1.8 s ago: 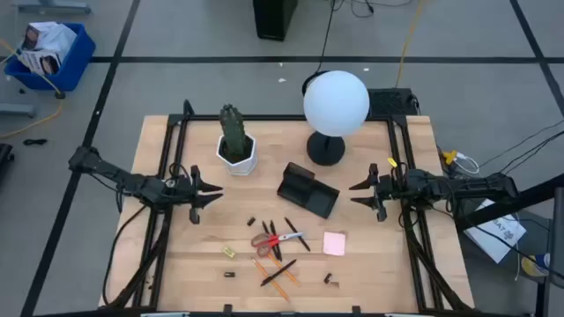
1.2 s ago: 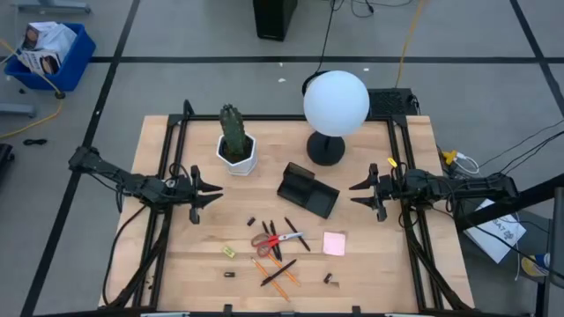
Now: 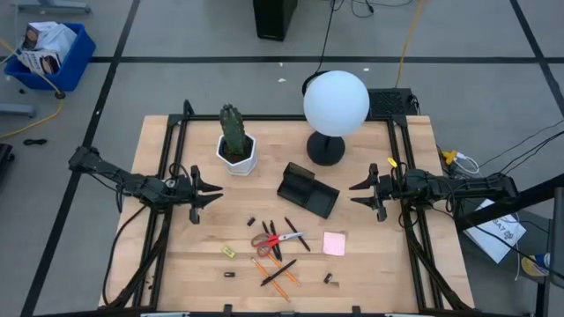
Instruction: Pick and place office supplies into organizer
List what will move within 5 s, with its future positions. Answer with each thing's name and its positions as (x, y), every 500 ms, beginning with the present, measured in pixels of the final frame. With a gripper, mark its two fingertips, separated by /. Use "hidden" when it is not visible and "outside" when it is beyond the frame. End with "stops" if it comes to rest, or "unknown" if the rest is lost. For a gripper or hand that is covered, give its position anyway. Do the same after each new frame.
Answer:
robot's right gripper: (351, 199)/(350, 189) (351, 199)/(350, 189) (360, 188)/(357, 179) (363, 193)/(358, 185) (301, 253)/(298, 243) (268, 260)/(267, 251) (264, 258)/(262, 249) (261, 262)/(259, 254) (262, 260)/(260, 252) (261, 254)/(260, 249) (259, 252)/(258, 249)

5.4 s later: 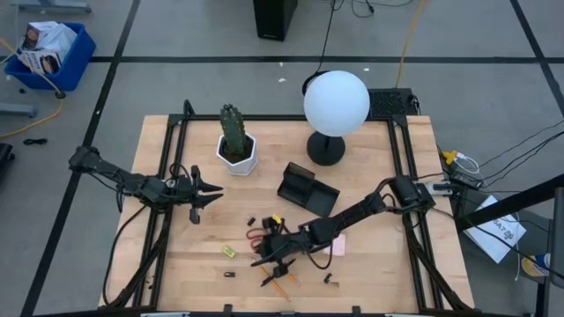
red-handled scissors: (269, 238) (269, 219) (269, 200) (274, 185) (287, 175) (295, 168) (295, 164) (294, 162) (285, 166) stops
robot's right gripper: (253, 249)/(253, 247) (250, 235)/(250, 233) (245, 217)/(245, 215) (260, 184)/(260, 182) (280, 171)/(281, 169) (281, 168)/(282, 167) (285, 157)/(286, 155) (285, 160)/(287, 156) (284, 163)/(286, 158) (276, 178)/(278, 170) (263, 181)/(267, 173)

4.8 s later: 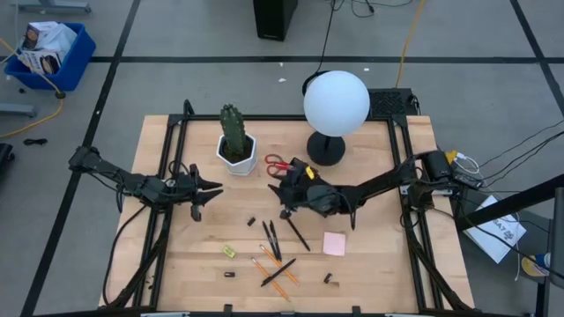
robot's left gripper: (223, 186)/(223, 191) (223, 184)/(223, 189) (230, 181)/(230, 185) (249, 180)/(250, 183) (266, 178)/(268, 180) (265, 173)/(267, 175) (262, 179)/(264, 181) (272, 185)/(275, 186) (267, 175)/(270, 176) (270, 170)/(273, 172) (284, 177)/(286, 180)
robot's right gripper: (268, 181)/(271, 173) (264, 187)/(268, 179) (287, 209)/(291, 199) (306, 221)/(311, 212) (315, 234)/(320, 224) (318, 232)/(324, 222) (318, 233)/(323, 223) (318, 239)/(323, 228) (323, 247)/(328, 236) stops

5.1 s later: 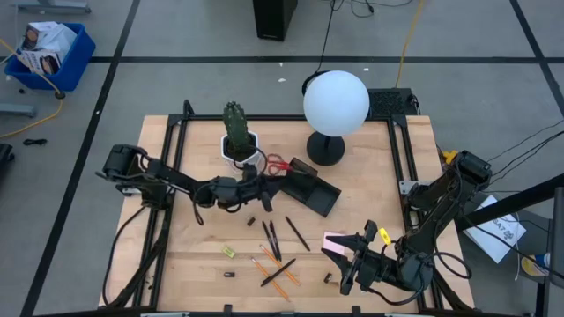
red-handled scissors: (286, 166) (283, 171) (276, 173) stops
robot's left gripper: (286, 176)/(288, 179) (281, 194)/(283, 197) (278, 210)/(280, 214) (277, 220)/(278, 225) (276, 206)/(278, 210) (275, 204)/(277, 208) (276, 188)/(279, 191) (275, 181)/(276, 182) (273, 190)/(273, 190) stops
robot's right gripper: (323, 246)/(327, 236) (323, 247)/(327, 236) (321, 245)/(325, 235) (310, 230)/(314, 220) (302, 229)/(305, 219) (301, 227)/(305, 217) (301, 223)/(305, 213) (301, 223)/(305, 213) (297, 231)/(299, 221) stops

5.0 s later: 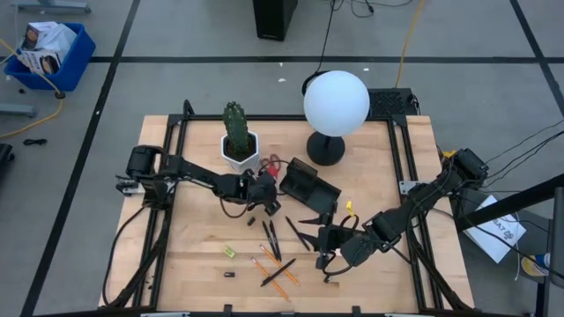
robot's left gripper: (272, 190)/(272, 190) (275, 192)/(275, 192) (273, 191)/(273, 191) (267, 207)/(267, 207) (266, 211)/(266, 212) (274, 198)/(274, 198) (277, 192)/(277, 192) (279, 198)/(279, 198) (277, 194)/(277, 194) (272, 190)/(272, 190) (267, 194)/(267, 194)

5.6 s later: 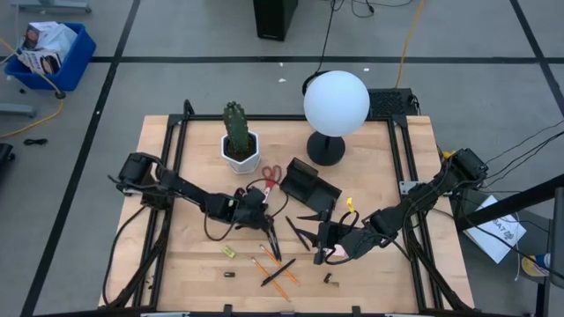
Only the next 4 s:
robot's left gripper: (261, 211)/(261, 211) (258, 218)/(259, 219) (266, 190)/(273, 196) (275, 180)/(283, 186) (273, 173)/(283, 181) (268, 175)/(277, 182) stops
robot's right gripper: (295, 227)/(297, 217) (295, 228)/(297, 218) (295, 228)/(297, 218) (301, 240)/(302, 229) stops

